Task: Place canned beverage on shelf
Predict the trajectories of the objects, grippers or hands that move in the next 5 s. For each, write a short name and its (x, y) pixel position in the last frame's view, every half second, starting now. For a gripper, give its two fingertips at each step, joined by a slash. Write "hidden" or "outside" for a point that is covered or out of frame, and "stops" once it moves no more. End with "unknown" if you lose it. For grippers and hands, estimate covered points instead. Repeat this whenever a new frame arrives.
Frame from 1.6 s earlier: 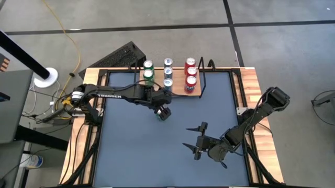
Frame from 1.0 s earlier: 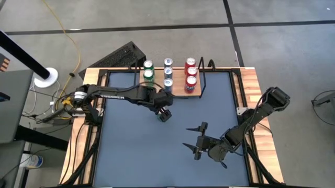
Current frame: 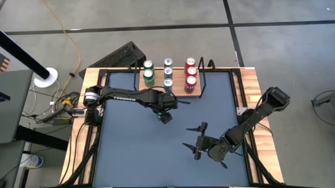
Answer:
green soda can: (160, 113) (160, 112) (159, 108) (156, 98) (152, 91) (150, 88) stops
robot's left gripper: (158, 105)/(166, 115) (160, 107)/(164, 115) (160, 105)/(163, 114) (157, 94)/(160, 103) (151, 84)/(156, 92) (150, 82)/(154, 90) (149, 81)/(155, 89) (147, 81)/(154, 89) (144, 81)/(151, 90) (142, 82)/(149, 90) (139, 85)/(146, 93)
robot's right gripper: (183, 143)/(186, 129) (183, 143)/(186, 129) (183, 143)/(186, 129) (182, 142)/(185, 128) (180, 136)/(183, 123) stops

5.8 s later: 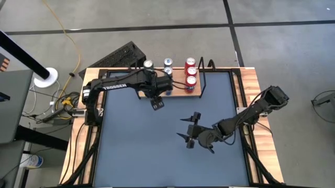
robot's left gripper: (152, 90)/(157, 99) (155, 90)/(155, 90) (158, 88)/(158, 88) (155, 88)/(155, 88) (154, 87)/(154, 87) (146, 100)/(146, 100) (138, 110)/(138, 110) (133, 115)/(133, 115) (125, 131)/(125, 131) (132, 119)/(132, 119) (132, 119)/(132, 119)
robot's right gripper: (177, 132)/(181, 120) (177, 132)/(180, 120) (177, 133)/(180, 120) (177, 132)/(180, 119) (177, 132)/(180, 119) (183, 123)/(185, 111) (192, 119)/(192, 118) (200, 113)/(200, 113) (200, 118)/(200, 118) (201, 113)/(201, 113) (204, 111)/(204, 111)

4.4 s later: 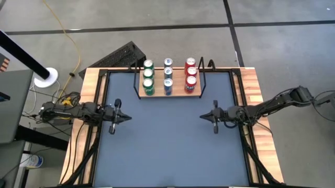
robot's right gripper: (200, 117)/(200, 117) (204, 111)/(204, 111) (204, 111)/(204, 111) (204, 111)/(204, 111) (204, 111)/(204, 111) (204, 111)/(204, 111) (204, 111)/(204, 111) (204, 111)/(204, 111) (204, 115)/(204, 115) (207, 110)/(207, 110) (207, 110)/(207, 110)

